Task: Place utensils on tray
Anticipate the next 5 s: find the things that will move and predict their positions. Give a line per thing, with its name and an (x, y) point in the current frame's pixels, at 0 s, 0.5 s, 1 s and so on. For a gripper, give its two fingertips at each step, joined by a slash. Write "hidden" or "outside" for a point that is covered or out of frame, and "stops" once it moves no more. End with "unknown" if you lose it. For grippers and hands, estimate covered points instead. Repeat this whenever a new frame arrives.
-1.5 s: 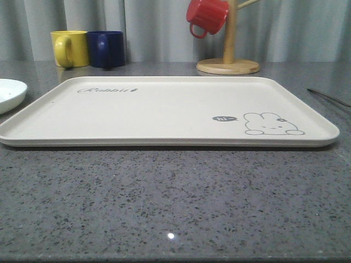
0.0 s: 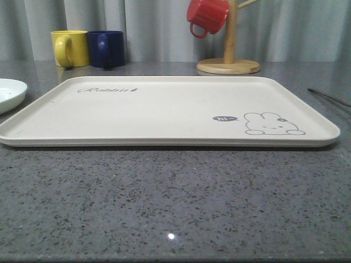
white plate: (10, 95) (10, 95) (34, 92) (64, 88) (95, 84) (100, 98) (100, 101) stops
robot's left gripper: outside outside outside outside (16, 22)/(17, 22) (18, 48)/(22, 47) outside outside outside outside outside

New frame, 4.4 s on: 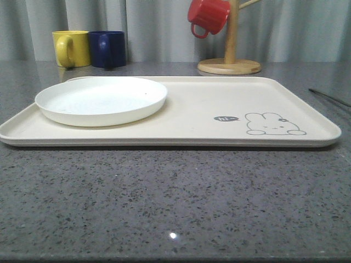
metal fork: (335, 99) (335, 99) (335, 99) (335, 99) (331, 100) (319, 56) (258, 85) (209, 108) stops
robot's right gripper: outside outside outside (338, 74)/outside (331, 98)/(335, 98) (302, 48)/(305, 48) (216, 85)/(219, 85) (194, 94)/(200, 95) (191, 73)/(216, 78) (310, 31)/(340, 29) outside

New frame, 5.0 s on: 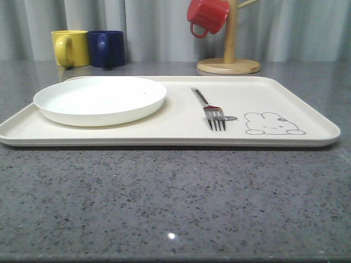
pair of metal chopsticks: hidden hidden hidden hidden (253, 82) (250, 94) (247, 106) stops
robot's right gripper: outside outside outside (330, 41)/(339, 42) (239, 82)/(246, 84) (231, 92)/(244, 96) (243, 52)/(270, 58) outside outside outside outside

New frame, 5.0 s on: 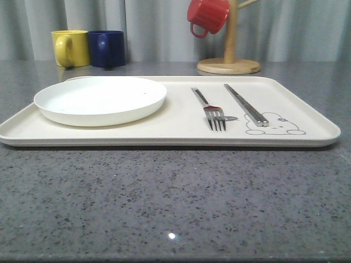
metal spoon: hidden hidden (339, 62) (281, 90) (278, 103) (270, 106) stops
robot's right gripper: outside outside (338, 61)/(342, 62) (264, 76)/(267, 76) (259, 89)/(263, 90) (254, 74)/(276, 80) (327, 26)/(327, 26) outside outside outside outside

